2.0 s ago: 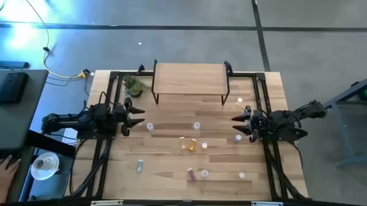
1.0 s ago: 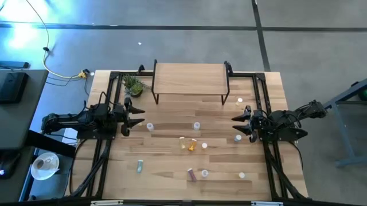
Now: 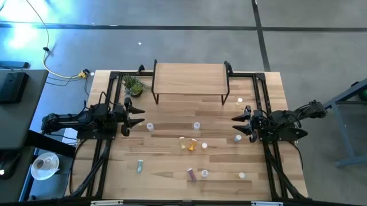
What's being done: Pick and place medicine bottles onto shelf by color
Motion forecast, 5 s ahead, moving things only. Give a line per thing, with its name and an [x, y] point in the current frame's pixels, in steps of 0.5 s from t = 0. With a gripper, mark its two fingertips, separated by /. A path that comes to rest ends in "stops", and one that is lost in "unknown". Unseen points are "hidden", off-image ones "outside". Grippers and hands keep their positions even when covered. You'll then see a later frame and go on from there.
robot's left gripper: [145, 113]/[145, 119] [145, 113]/[145, 119] [145, 113]/[145, 119] [145, 113]/[145, 120] [147, 112]/[147, 120] [147, 108]/[148, 116] [150, 116]/[150, 125] [150, 122]/[150, 130] stops

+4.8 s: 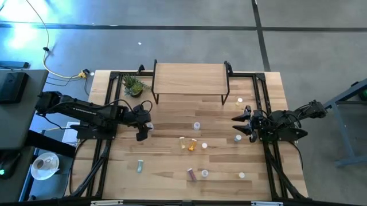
clear purple-tinted bottle with white cap: [150, 127] [150, 126] hidden hidden hidden hidden hidden hidden hidden hidden [163, 68]
robot's left gripper: [151, 122]/[152, 128] [151, 123]/[152, 127] [161, 104]/[163, 109] [157, 61]/[160, 65] [162, 58]/[165, 61] [161, 63]/[165, 65] [162, 65]/[165, 68] [161, 65]/[165, 69] [162, 60]/[167, 65] [160, 54]/[164, 60] [167, 77]/[170, 84]

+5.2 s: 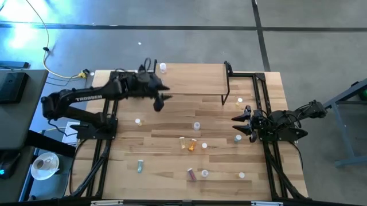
robot's left gripper: [170, 90]/[172, 97] [173, 118]/[173, 126] [172, 120]/[173, 128] [176, 124]/[176, 132] [176, 125]/[176, 132] [175, 118]/[176, 125] stops
robot's right gripper: [232, 126]/[231, 120] [232, 126]/[231, 120] [232, 126]/[231, 119] [233, 123]/[232, 117] [231, 122]/[230, 116] [223, 126]/[223, 119] [212, 137]/[212, 130] [204, 147]/[203, 140] [203, 149]/[202, 142] stops

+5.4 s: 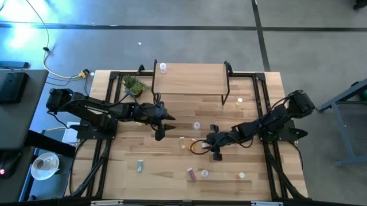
orange bottle with white cap: [204, 146] [204, 127] [212, 96] [218, 74] hidden hidden hidden [216, 70] stops
robot's left gripper: [175, 120]/[176, 127] [175, 112]/[176, 120] [172, 107]/[173, 115] [171, 109]/[173, 116] [171, 110]/[172, 117] [171, 110]/[172, 117] [171, 110]/[172, 117] [170, 110]/[172, 117] [164, 112]/[165, 119] [147, 120]/[149, 126] [136, 118]/[141, 123]
robot's right gripper: [203, 148]/[202, 144] [201, 135]/[201, 131] [210, 92]/[212, 90] [219, 71]/[221, 68] [213, 70]/[215, 68] [211, 71]/[213, 69] [212, 71]/[215, 69] [212, 70]/[216, 67] [216, 67]/[221, 63] [215, 74]/[219, 70] [214, 74]/[219, 70]

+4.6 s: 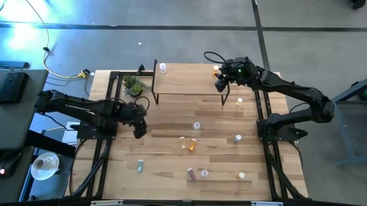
robot's left gripper: [143, 119]/[146, 125] [136, 117]/[141, 123] [136, 119]/[141, 124] [136, 119]/[141, 124] [137, 120]/[139, 123] [144, 117]/[146, 120] [156, 86]/[159, 89] [161, 57]/[164, 61] [173, 61]/[176, 64] [176, 66]/[178, 70] [176, 68]/[178, 72]

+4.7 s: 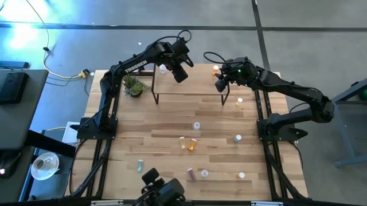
robot's left gripper: [176, 68]/[178, 71] [176, 68]/[178, 72] [177, 68]/[179, 71] [176, 68]/[179, 72] [176, 68]/[179, 72] [178, 70]/[181, 74] [178, 69]/[180, 74] [179, 65]/[182, 70] [176, 71]/[178, 76] [176, 84]/[178, 89] [180, 88]/[181, 93]

